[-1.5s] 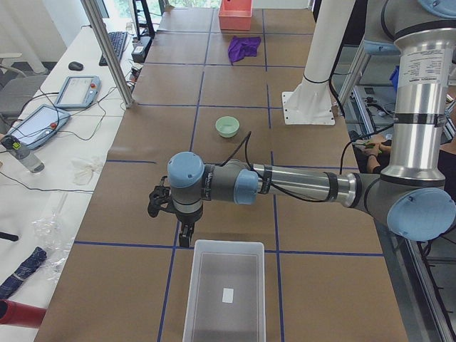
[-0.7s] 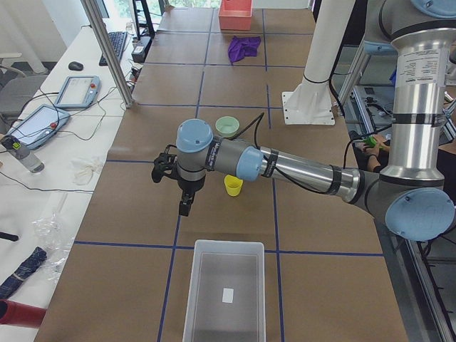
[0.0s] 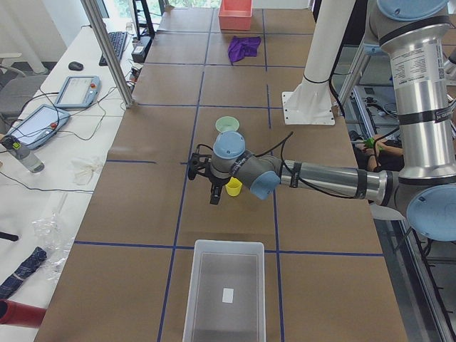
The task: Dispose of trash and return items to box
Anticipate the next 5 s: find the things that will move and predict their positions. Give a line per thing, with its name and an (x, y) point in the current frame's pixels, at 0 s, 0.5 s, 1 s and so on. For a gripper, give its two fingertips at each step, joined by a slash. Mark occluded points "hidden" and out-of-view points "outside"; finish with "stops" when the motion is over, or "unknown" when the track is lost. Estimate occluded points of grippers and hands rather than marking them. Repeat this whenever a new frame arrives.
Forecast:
yellow cup: (233, 185) (233, 185) (233, 185) (233, 185) (233, 185) (233, 185) (233, 179) (233, 173) (231, 168) (222, 165) (202, 167)
robot's left gripper: (216, 198)/(219, 178) (225, 193)/(226, 174) (229, 194)/(230, 177) (230, 196)/(231, 182) (230, 196)/(230, 185) (231, 197)/(232, 188) (231, 191)/(231, 190) (233, 177)/(233, 177) (230, 171)/(230, 171) (222, 169)/(222, 169) (200, 173)/(200, 172)
robot's right gripper: (229, 0)/outside (229, 1)/outside (228, 1)/outside (228, 1)/outside (228, 1)/outside (228, 1)/outside (228, 1)/outside (228, 5)/outside (225, 15)/(225, 10) (229, 29)/(227, 23) (235, 44)/(231, 38)

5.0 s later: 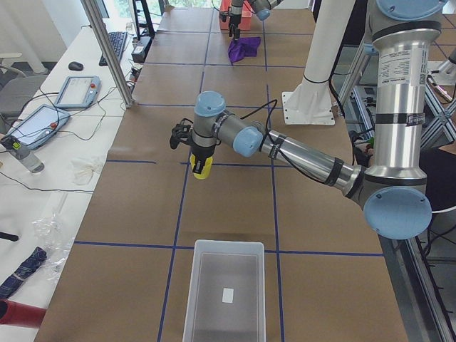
yellow cup: (201, 167) (190, 188) (179, 210) (172, 230) (178, 246) (183, 256) (188, 264) (204, 262) (216, 259) (221, 259) (224, 266)
purple cloth: (244, 48) (244, 48) (244, 48) (244, 48) (243, 48) (242, 48) (240, 47) (233, 35) (227, 23) (225, 14) (225, 8)
robot's left gripper: (198, 173)/(198, 172) (173, 183)/(174, 183) (166, 215)/(166, 214) (164, 240)/(164, 239) (169, 252)/(169, 251) (174, 263)/(174, 263) (183, 272)/(184, 271) (200, 274)/(200, 274) (215, 264)/(216, 263) (220, 270)/(220, 269) (217, 274)/(221, 261)
robot's right gripper: (235, 44)/(231, 38) (242, 47)/(237, 41) (245, 49)/(240, 43) (246, 52)/(241, 46) (244, 51)/(241, 46) (241, 48)/(241, 47) (236, 39)/(236, 38) (231, 25)/(231, 25) (228, 12)/(228, 11) (226, 3)/(226, 3) outside

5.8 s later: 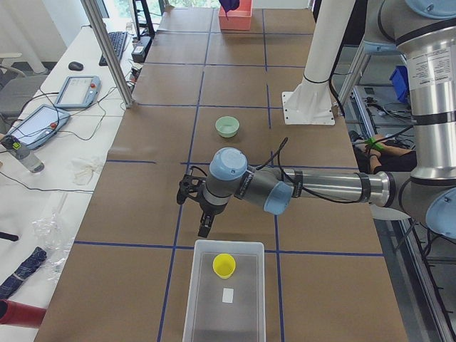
light green bowl: (227, 127) (227, 127) hidden hidden (227, 127) (227, 127) (227, 127) (228, 127) (227, 127) (216, 133) (205, 138)
purple cloth: (229, 2) (234, 2) (235, 8) (236, 14) stops
robot's left gripper: (201, 234)/(209, 210) (198, 207)/(202, 185) (206, 185)/(208, 164) (218, 162)/(218, 143) (229, 142)/(226, 125) (231, 135)/(228, 120) (234, 137)/(230, 124) (234, 139)/(231, 130) (233, 135)/(232, 134) (221, 128)/(221, 127) (201, 136)/(201, 135)
robot's right gripper: outside outside outside outside outside (234, 1)/outside (232, 3)/outside (231, 5)/(230, 1) stops

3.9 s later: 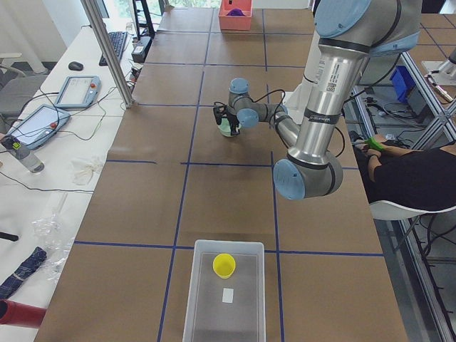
light green bowl: (229, 126) (218, 132) (207, 138) (196, 144) (188, 194) (190, 241) (209, 282) (209, 294) (210, 305) (210, 313) (210, 313)
robot's left gripper: (233, 136)/(232, 135) (224, 128)/(224, 128) (203, 134)/(203, 134) (194, 154)/(194, 154) (178, 203)/(178, 202) (178, 256)/(179, 255) (196, 295)/(197, 294) (204, 310)/(204, 309) (200, 317)/(206, 304) (179, 305)/(195, 280) (177, 273)/(188, 247)

